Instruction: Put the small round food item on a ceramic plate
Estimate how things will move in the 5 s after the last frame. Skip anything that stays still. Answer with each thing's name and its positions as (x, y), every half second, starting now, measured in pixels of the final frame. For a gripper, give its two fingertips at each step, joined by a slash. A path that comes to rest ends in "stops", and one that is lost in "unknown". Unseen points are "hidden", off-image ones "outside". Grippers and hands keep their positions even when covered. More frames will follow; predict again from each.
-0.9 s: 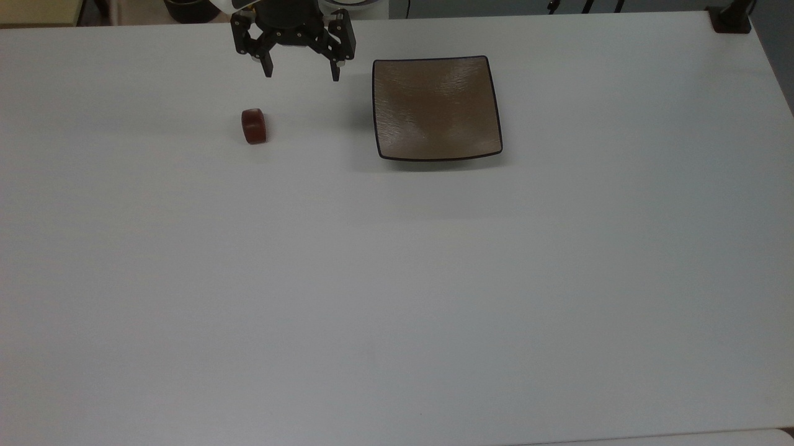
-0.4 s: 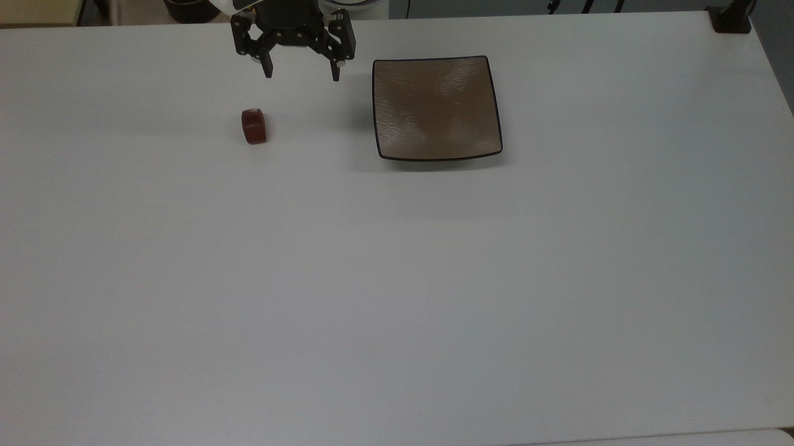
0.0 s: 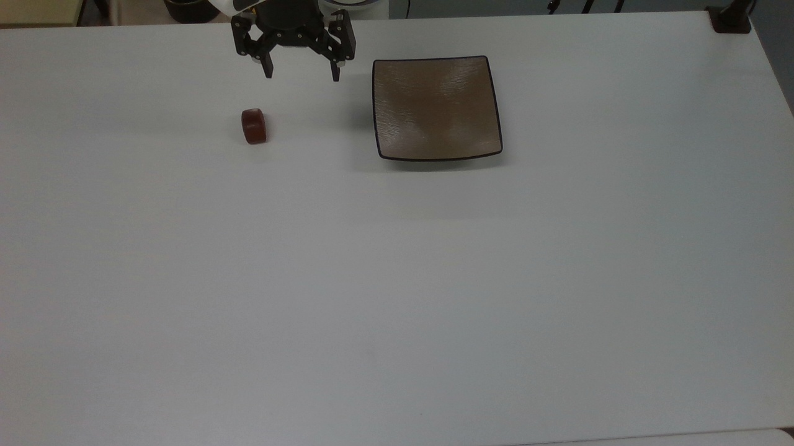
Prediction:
small reddish-brown food item: (253, 126) (253, 126) (253, 126) (253, 126) (253, 126) (253, 126) (253, 126) (253, 126) (252, 121) (288, 108) (368, 104)
gripper: (273, 72)/(333, 74) (260, 75)/(320, 77) (224, 74)/(284, 76) (197, 78)/(255, 79) (209, 103)/(262, 102) (219, 123)/(270, 121) (227, 130)/(275, 127) (245, 133)/(261, 132) (240, 129)/(258, 128) (274, 111)/(292, 109) (363, 109)/(381, 107)

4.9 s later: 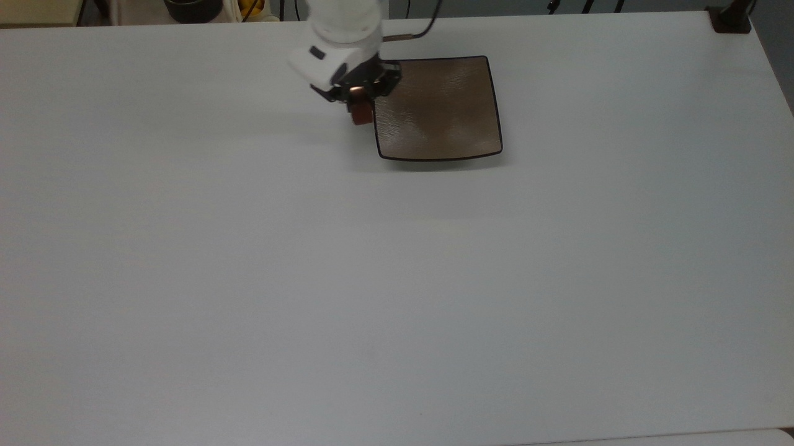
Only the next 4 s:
small reddish-brown food item: (360, 105) (418, 100) (426, 109) (432, 115) stops
gripper: (353, 110)/(372, 108) (411, 103)/(429, 101) (413, 115)/(449, 110) (406, 110)/(456, 103) (333, 63)/(393, 65) (273, 56)/(334, 62) (262, 57)/(323, 61) (268, 64)/(328, 68) (274, 67)/(335, 70)

